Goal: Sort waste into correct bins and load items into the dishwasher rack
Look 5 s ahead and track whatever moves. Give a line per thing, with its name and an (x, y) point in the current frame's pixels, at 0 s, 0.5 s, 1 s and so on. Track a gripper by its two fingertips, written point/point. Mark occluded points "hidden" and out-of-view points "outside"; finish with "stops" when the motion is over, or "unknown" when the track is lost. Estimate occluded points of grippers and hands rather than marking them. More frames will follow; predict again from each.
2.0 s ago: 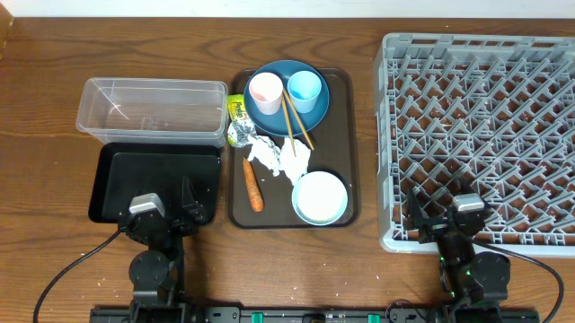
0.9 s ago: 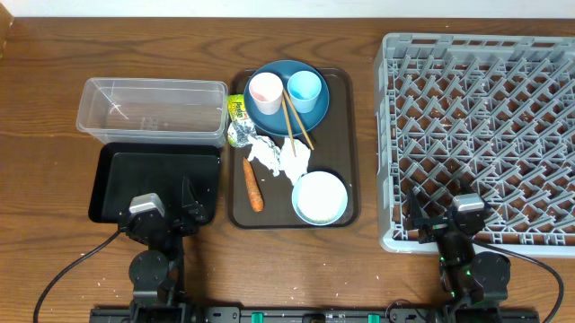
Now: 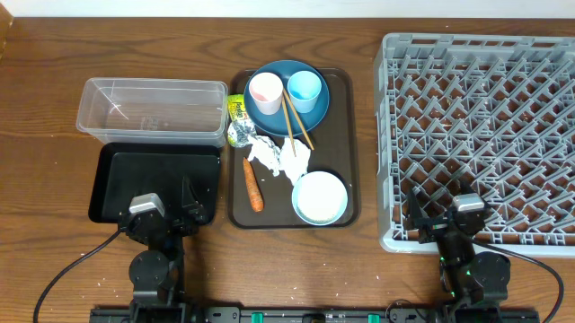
robot's left gripper: (139, 190)/(186, 179) (139, 189)/(186, 179) (169, 177)/(213, 178) (147, 153)/(200, 154) (163, 133)/(214, 123) (212, 142)/(213, 142) (225, 146)/(226, 146) (225, 145)/(242, 143) (233, 148)/(253, 146) (255, 152)/(275, 152) (260, 149)/(281, 151)

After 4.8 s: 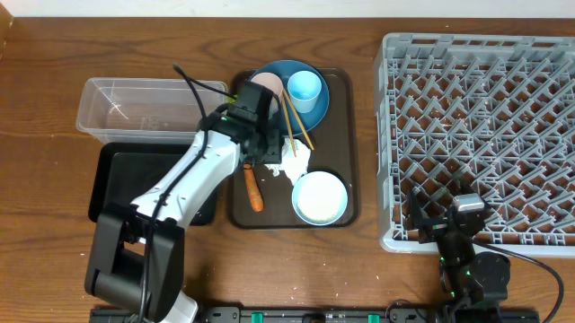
crumpled white tissue: (264, 153) (264, 153) (264, 153) (264, 153) (263, 152) hidden (172, 100) hidden (168, 135) hidden hidden
robot's left gripper: (258, 149)/(278, 151) (261, 151)/(281, 153) (260, 154)/(280, 156) (269, 156)/(270, 156) (261, 122)/(262, 122) (205, 105)/(207, 105) (172, 113)/(173, 112) (161, 125)/(173, 118) (155, 111)/(177, 98) (197, 128)/(219, 120) (209, 141)/(249, 134)

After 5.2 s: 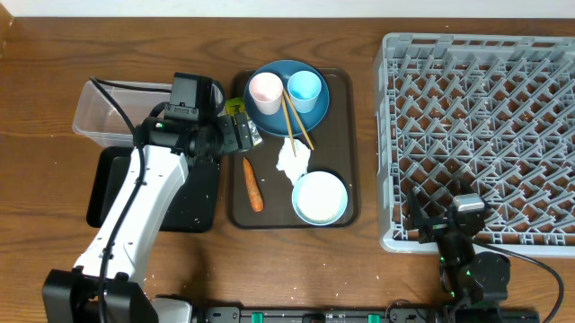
robot's left gripper: (208, 141)/(247, 134) (230, 139)/(254, 139) (236, 141)/(256, 141) (231, 140)/(251, 139) (230, 139)/(250, 139) (229, 137)/(249, 137) (230, 137)/(250, 137) (229, 138)/(245, 138) (232, 137)/(242, 137) (236, 138)/(237, 138) (230, 122)/(231, 122)

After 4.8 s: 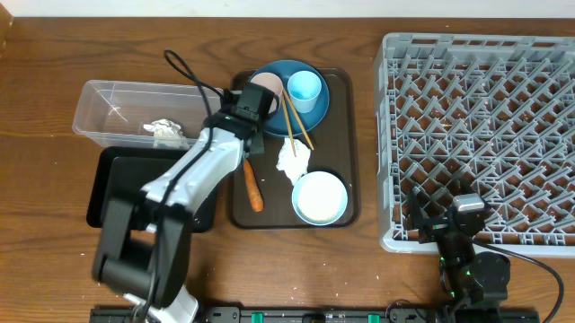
yellow foil snack wrapper: hidden (228, 81) (190, 94) (159, 104) hidden hidden (172, 113) stops
robot's left gripper: (234, 137)/(235, 137) (219, 109)/(220, 109) (170, 115)/(171, 114) (162, 127)/(175, 120) (161, 119)/(179, 107) (190, 129)/(211, 116) (231, 150)/(252, 141) (259, 164)/(282, 160) (260, 167)/(283, 163) (260, 161)/(283, 158) (260, 161)/(283, 158)

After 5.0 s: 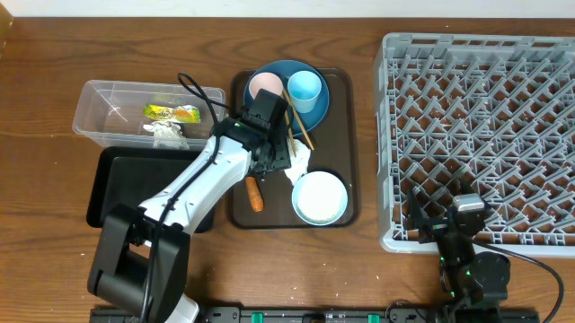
robot's left gripper: (260, 161)/(283, 158) (262, 161)/(285, 158) (275, 162)/(299, 161) (281, 161)/(303, 161) (262, 159)/(282, 158) (261, 158)/(286, 154) (282, 160)/(309, 160) (280, 159)/(307, 159) (274, 158)/(301, 157) (267, 158)/(296, 155) (268, 162)/(301, 160)

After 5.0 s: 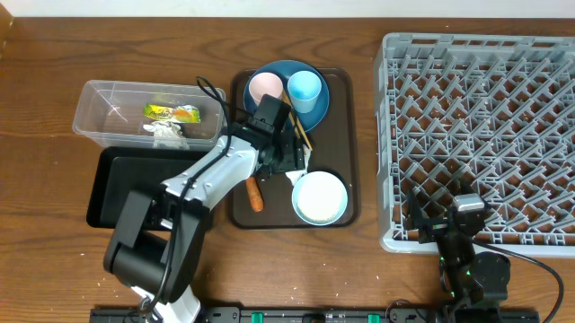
crumpled white napkin: (294, 160) (290, 161) (286, 162) (286, 163) (286, 163) (286, 163) (286, 163) (287, 164) (283, 164) (242, 137) (203, 124)
robot's left gripper: (268, 162)/(301, 160) (264, 162)/(296, 159) (252, 160)/(279, 155) (254, 161)/(279, 157) (265, 161)/(291, 159) (268, 160)/(296, 161) (272, 158)/(291, 159) (279, 158)/(284, 159) (277, 162)/(278, 162) (227, 119)/(228, 119) (179, 106)/(180, 105)

